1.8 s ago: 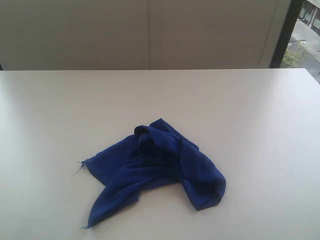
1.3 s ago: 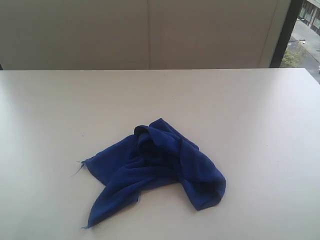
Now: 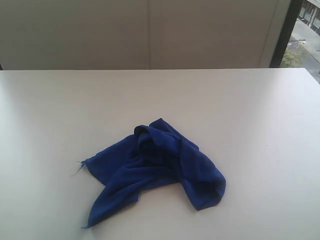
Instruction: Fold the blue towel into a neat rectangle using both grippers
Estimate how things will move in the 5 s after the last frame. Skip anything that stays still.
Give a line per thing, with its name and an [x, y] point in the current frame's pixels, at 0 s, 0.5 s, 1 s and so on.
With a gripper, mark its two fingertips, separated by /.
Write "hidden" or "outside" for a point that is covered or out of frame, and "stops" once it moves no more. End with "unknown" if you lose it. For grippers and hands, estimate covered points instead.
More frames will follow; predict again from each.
blue towel: [156, 169] [156, 169] [156, 169] [156, 169] [155, 168] [154, 164] [134, 151] [116, 131] [114, 126] [111, 125] [107, 123]
robot's left gripper: outside [89, 145]/[90, 145] [89, 152]/[101, 158] [90, 159]/[103, 164] [96, 163]/[102, 165] [97, 142]/[99, 143] [96, 93]/[98, 94] [86, 49]/[88, 50] [83, 45]/[85, 47] [73, 36]/[75, 38] [70, 36]/[71, 38]
robot's right gripper: outside outside outside outside outside outside outside outside outside outside [175, 144]/[180, 138]

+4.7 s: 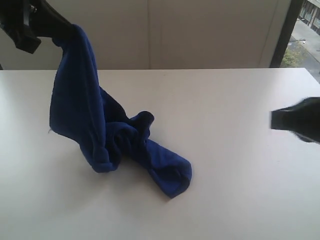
blue towel: [107, 122] [107, 123] [107, 123] [108, 124] [128, 129] [161, 126] [162, 117] [165, 148] [170, 190] [175, 179] [172, 173]
robot's left gripper: [70, 33]/[72, 35] [70, 35]/[71, 37] [70, 35]/[71, 37] [67, 36]/[69, 38] [55, 42]/[56, 45] [26, 13]/[28, 16] outside outside outside [7, 118]/[9, 120] [44, 113]/[46, 115]
robot's right gripper: [277, 119]/[277, 119] [149, 157]/[158, 146] [142, 160]/[151, 150] [153, 151]/[154, 150] [214, 98]/[214, 97] [288, 48]/[289, 47] outside outside outside [311, 79]/[311, 79] [296, 94]/[296, 93]

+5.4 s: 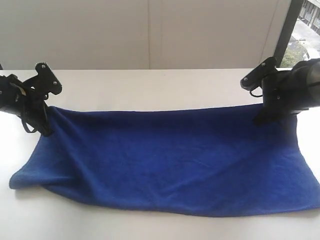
robot's left gripper: [48, 110]/[50, 112] [42, 77]/[57, 95] [34, 126]/[35, 127] [27, 166]/[28, 166] [33, 167]/[35, 168] [55, 122]/[56, 121] [11, 176]/[19, 173] outside/[17, 170] [11, 181]/[30, 178] [35, 170]/[37, 169] [16, 173]/[21, 171]
robot's right gripper: [289, 104]/[289, 104] [297, 94]/[319, 81] [207, 127]/[214, 124] [146, 153]/[148, 150] [168, 167]/[170, 165] [145, 160]/[147, 158] [143, 157]/[145, 155] [143, 156]/[145, 153] [143, 157]/[145, 155] stops

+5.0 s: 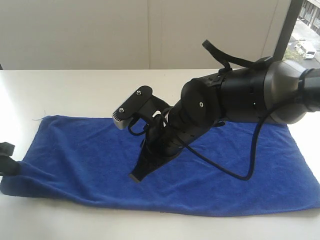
blue towel: [167, 164] [165, 165] [165, 162] [164, 156] [164, 155] [164, 155] [164, 155] [164, 155] [164, 155] [162, 157] [161, 160]
robot's left gripper: [16, 173]/[21, 171] [35, 154]/[36, 153] [71, 175]/[72, 175] [63, 159]/[64, 159] [72, 141]/[73, 141] [25, 160]/[27, 160] [19, 189]/[21, 189] [20, 192]/[21, 193] [19, 198]/[21, 199] [8, 223]/[10, 224] [8, 224]/[9, 225]
robot's right gripper: [144, 159]/[146, 156] [146, 157]/[148, 154] [149, 175]/[151, 173] [160, 157]/[162, 155] [162, 141]/[163, 139] [240, 142]/[243, 140] [285, 180]/[287, 178] [299, 187]/[302, 185] [306, 200]/[309, 198] outside [297, 169]/[297, 169]

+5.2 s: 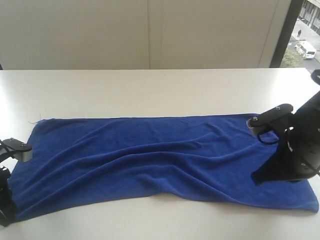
blue towel: [160, 161] [160, 161] [162, 172] [165, 181] [164, 181] [164, 181] [164, 180] [163, 178] [163, 176] [163, 176] [162, 171]
robot's left gripper: [8, 224]/[9, 225] [8, 224]/[9, 225] [7, 224]/[8, 225] [4, 228]/[5, 229] [20, 191]/[22, 192] [46, 123]/[47, 123] [55, 128]/[56, 128] [55, 125]/[57, 126] [55, 122]/[56, 123] [57, 124]/[58, 124] [52, 123]/[53, 123]
robot's right gripper: [286, 177]/[286, 177] [288, 203]/[288, 203] [314, 215]/[314, 215] outside [306, 173]/[306, 173] [291, 121]/[292, 121] [277, 135]/[277, 135] [276, 131]/[276, 131] [284, 110]/[284, 110] [281, 128]/[281, 128] [279, 124]/[279, 124]

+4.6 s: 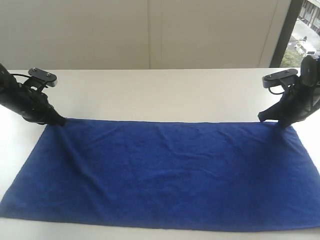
blue towel: [163, 176] [162, 171] [162, 166] [161, 164] [160, 164] [160, 164] [160, 164] [160, 164] [161, 164] [161, 164] [167, 165]
robot's left gripper: [57, 124]/[58, 124] [51, 123]/[52, 123] [49, 121]/[50, 121] [47, 120]/[49, 120] [35, 101]/[51, 105] [27, 67]/[29, 68] outside outside outside outside outside
robot's right gripper: [281, 127]/[281, 127] [279, 123]/[279, 123] [276, 118]/[276, 118] [278, 117]/[278, 117] [278, 102]/[289, 99] [291, 99]/[303, 97] [287, 147]/[311, 145] [290, 154]/[313, 153] [289, 151]/[310, 150] [288, 153]/[305, 153] [297, 157]/[298, 157]

